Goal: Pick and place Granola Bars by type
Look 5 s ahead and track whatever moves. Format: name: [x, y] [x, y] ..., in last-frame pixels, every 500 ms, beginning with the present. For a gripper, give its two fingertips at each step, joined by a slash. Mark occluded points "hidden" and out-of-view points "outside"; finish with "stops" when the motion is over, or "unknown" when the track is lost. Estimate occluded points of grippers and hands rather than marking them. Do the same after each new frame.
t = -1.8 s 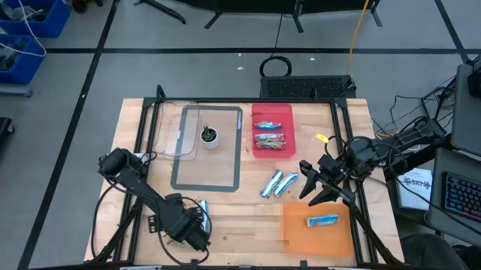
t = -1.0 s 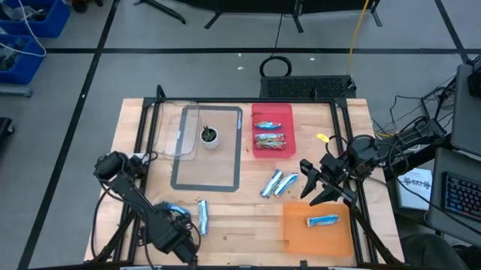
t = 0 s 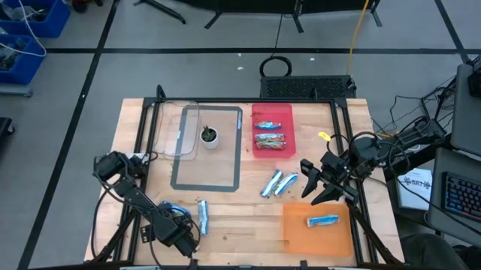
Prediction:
blue granola bar: hidden hidden hidden hidden hidden hidden hidden [212, 201] [239, 190] [255, 183] [260, 180]
robot's left gripper: [150, 232]/[170, 225] [144, 235]/[164, 228] [144, 235]/[163, 229] [151, 233]/[158, 231] [159, 231]/[160, 231] [163, 229]/[163, 229] [172, 216]/[172, 216] [205, 199]/[205, 199] [238, 194]/[238, 194] [257, 189]/[257, 189] [251, 181]/[251, 181]
robot's right gripper: [311, 203]/[303, 197] [311, 203]/[303, 197] [311, 203]/[303, 197] [311, 203]/[302, 197] [311, 203]/[302, 197] [311, 203]/[303, 197] [311, 203]/[302, 197] [305, 200]/[298, 193] [305, 202]/[296, 192] [287, 189]/[282, 177] [275, 185]/[272, 171]

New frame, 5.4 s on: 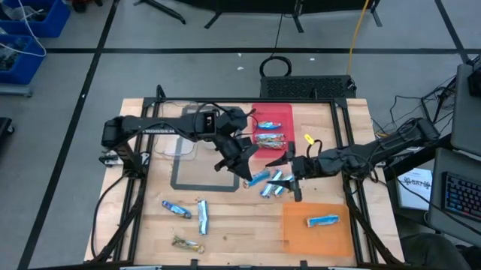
blue granola bar: [257, 178] [257, 180] [257, 181] [257, 181] [259, 181] [260, 181] [262, 180] [267, 182] [275, 181] [293, 188] [304, 201]
robot's left gripper: [250, 181]/[250, 181] [250, 183]/[250, 183] [250, 183]/[250, 183] [250, 182]/[250, 182] [250, 182]/[251, 181] [254, 178]/[254, 178] [254, 173]/[258, 171] [257, 162]/[261, 160] [252, 144]/[249, 152] [225, 158]/[226, 169] [220, 164]/[222, 176]
robot's right gripper: [267, 181]/[266, 166] [256, 186]/[255, 171] [253, 190]/[252, 175] [253, 188]/[252, 177] [253, 184]/[252, 181] [252, 183]/[252, 182] [252, 183]/[252, 183] [252, 183]/[252, 182] [265, 182]/[265, 182] [284, 185]/[284, 185] [297, 198]/[297, 198]

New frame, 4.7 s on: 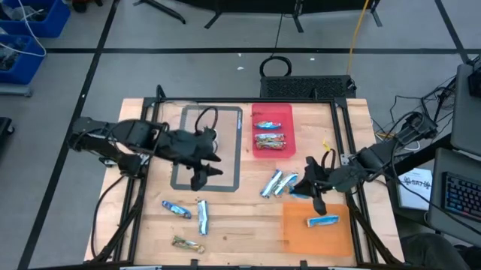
blue granola bar: [300, 192] [307, 207] [316, 223] [322, 231] stops
robot's left gripper: [222, 160]/[223, 172] [219, 165]/[221, 177] [216, 168]/[218, 180] [207, 182]/[212, 192] [203, 188]/[209, 197] [199, 193]/[205, 201] [192, 210]/[195, 221] [181, 227]/[180, 239] [179, 238]/[176, 251] [182, 234]/[178, 252] [180, 234]/[176, 251]
robot's right gripper: [290, 191]/[290, 191] [300, 207]/[300, 207] [311, 222]/[311, 222] [316, 230]/[316, 230] [317, 230]/[317, 230] [321, 233]/[321, 231] [322, 239]/[321, 232] [310, 236]/[309, 229] [298, 232]/[296, 225] [296, 230]/[294, 223] [294, 230]/[292, 222]

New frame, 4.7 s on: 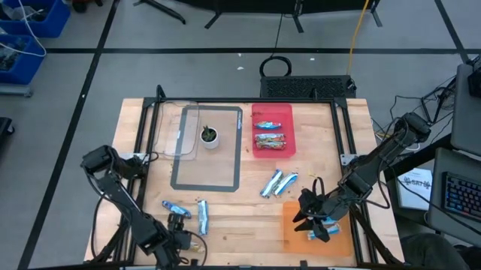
gold and silver granola bar: [188, 245] [189, 243] [189, 241] [191, 238] [194, 233] [222, 212] [242, 194] [249, 181] [252, 176] stops
robot's left gripper: [181, 235]/[176, 252] [180, 233]/[176, 250] [179, 237]/[178, 242] [179, 238]/[179, 241] [188, 236]/[188, 238] [222, 212]/[222, 214] [247, 194]/[247, 196] [255, 179]/[255, 181] stops
robot's right gripper: [295, 230]/[294, 222] [294, 230]/[292, 222] [294, 230]/[292, 222] [294, 230]/[292, 222] [285, 224]/[283, 217] [278, 204]/[274, 194] [277, 193]/[272, 178] [272, 180]/[268, 164] [263, 174]/[260, 159] [251, 180]/[248, 166] [249, 174]/[249, 174]

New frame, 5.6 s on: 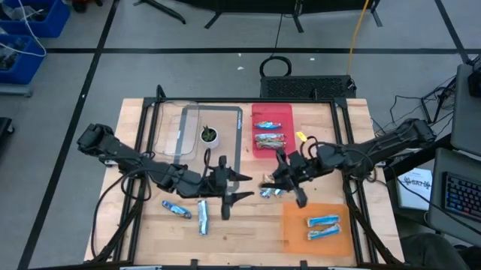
gold and silver granola bar: [269, 184] [289, 200] [310, 215] [319, 229] hidden hidden hidden [323, 242] stops
robot's left gripper: [253, 180]/[254, 193] [250, 183]/[252, 199] [240, 175]/[242, 191] [228, 163]/[230, 178] [218, 153]/[220, 168] [212, 150]/[214, 164] [212, 151]/[214, 164] [212, 151]/[214, 164] [212, 151]/[214, 164] [211, 157]/[212, 168] [211, 159]/[212, 169]
robot's right gripper: [261, 185]/[261, 184] [288, 202]/[288, 202] [303, 219]/[303, 219] [316, 236]/[316, 236] [320, 244]/[320, 244] [318, 238]/[318, 238] [319, 242]/[319, 235] [313, 234]/[313, 228] [307, 219]/[306, 214] [306, 211]/[303, 205] [307, 194]/[302, 185]

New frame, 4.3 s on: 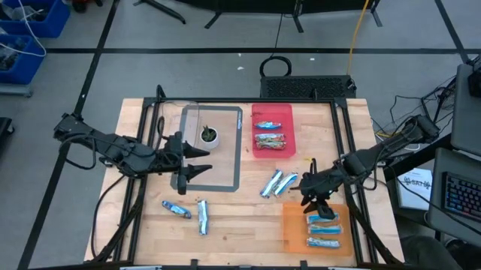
robot's right gripper: [304, 212]/[302, 206] [310, 205]/[306, 197] [303, 182]/[296, 170] [301, 174]/[294, 163] [294, 175]/[287, 164] [292, 182]/[285, 173] [291, 184]/[285, 175] [293, 187]/[287, 178] [290, 185]/[285, 177] [289, 181]/[289, 181] [287, 176]/[287, 176]

